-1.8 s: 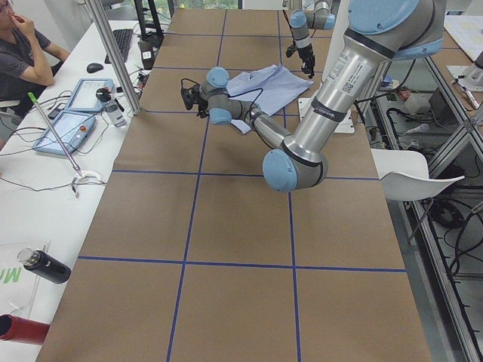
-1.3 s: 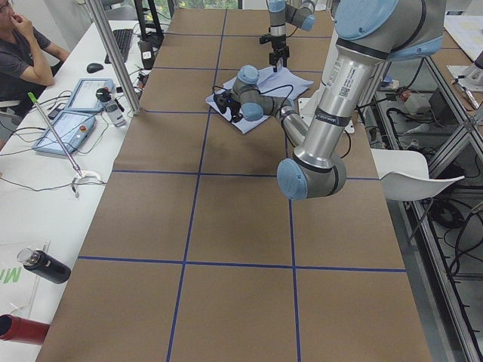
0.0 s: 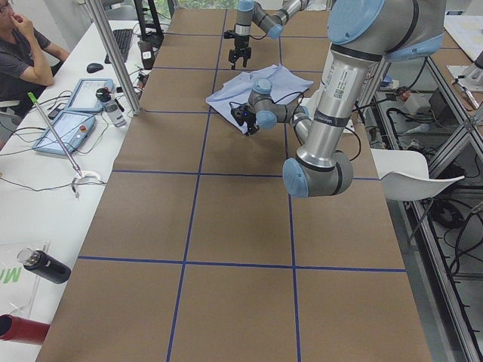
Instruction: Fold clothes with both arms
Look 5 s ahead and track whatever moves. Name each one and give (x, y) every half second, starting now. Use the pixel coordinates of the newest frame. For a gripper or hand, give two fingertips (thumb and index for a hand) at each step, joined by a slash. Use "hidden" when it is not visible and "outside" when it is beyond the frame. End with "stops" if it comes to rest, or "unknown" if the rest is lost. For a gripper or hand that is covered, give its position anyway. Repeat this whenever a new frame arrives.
light blue shirt: (259, 95) (249, 100) (238, 106) (228, 111) stops
robot's left gripper: (247, 135)/(241, 125) (241, 130)/(241, 130) (211, 129)/(211, 128) (175, 128)/(175, 127) (174, 130)/(171, 119) (178, 133)/(176, 119) stops
robot's right gripper: (233, 70)/(244, 68) (233, 71)/(243, 68) (233, 71)/(243, 69) (234, 73)/(244, 71) (239, 85)/(247, 82) (251, 95)/(254, 87) (258, 101)/(257, 90) (258, 102)/(255, 90) (257, 88)/(253, 76) (257, 85)/(254, 73) (258, 91)/(263, 82)

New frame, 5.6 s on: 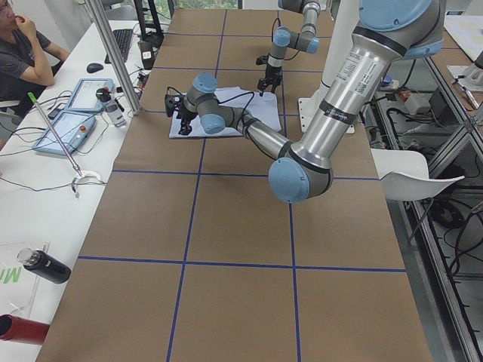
robot's left gripper: (180, 134)/(179, 119) (181, 132)/(179, 118) (181, 132)/(179, 118) (182, 132)/(180, 118) (182, 132)/(180, 118) (182, 132)/(180, 118) (191, 129)/(187, 115) (240, 128)/(233, 115) (272, 132)/(265, 121) (281, 133)/(275, 124) (280, 126)/(279, 126)
robot's right gripper: (261, 96)/(272, 93) (261, 100)/(271, 97) (260, 98)/(270, 96) (263, 98)/(273, 95) (266, 99)/(275, 96) (270, 98)/(271, 98) (270, 96)/(271, 96) stops

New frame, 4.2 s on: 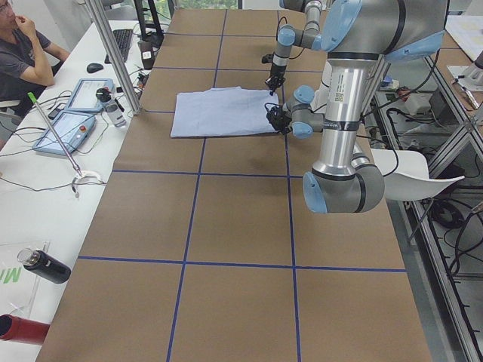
light blue shirt: (225, 113) (225, 113) (225, 112) (219, 112) (214, 112) (209, 112) (204, 112) (202, 112) stops
robot's left gripper: (277, 132)/(270, 122) (281, 131)/(277, 126) (279, 121)/(279, 121) (263, 108)/(263, 108) (235, 102)/(235, 101) (214, 106)/(214, 105) (202, 110)/(202, 110) (191, 117)/(191, 117) (185, 121)/(184, 120) (182, 125)/(181, 123) (179, 130)/(173, 119)
robot's right gripper: (271, 95)/(272, 95) (271, 95)/(272, 95) (272, 94)/(272, 94) (263, 87)/(264, 87) (242, 81)/(242, 81) (220, 81)/(221, 81) (207, 85)/(207, 85) (198, 88)/(199, 87) (195, 89)/(195, 89) (191, 91)/(191, 91) (176, 86)/(187, 84)

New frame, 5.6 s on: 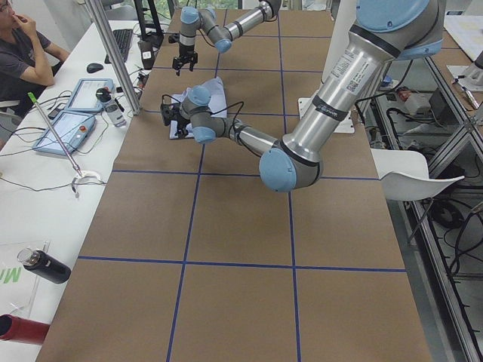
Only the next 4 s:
person's hand: (16, 21)/(14, 15) (19, 22)/(18, 16) (22, 23)/(21, 17) (25, 23)/(24, 18) (48, 53)/(53, 50) (54, 60)/(61, 57) stops
robot's left gripper: (176, 134)/(173, 120) (184, 151)/(189, 134) (185, 190)/(198, 173) (191, 227)/(208, 208) (203, 243)/(219, 223) (206, 247)/(222, 225) (208, 245)/(224, 224) (211, 236)/(227, 215) (208, 231)/(225, 210)
robot's right gripper: (178, 76)/(190, 72) (196, 54)/(202, 47) (218, 30)/(220, 23) (233, 15)/(232, 9) (239, 12)/(238, 6) stops

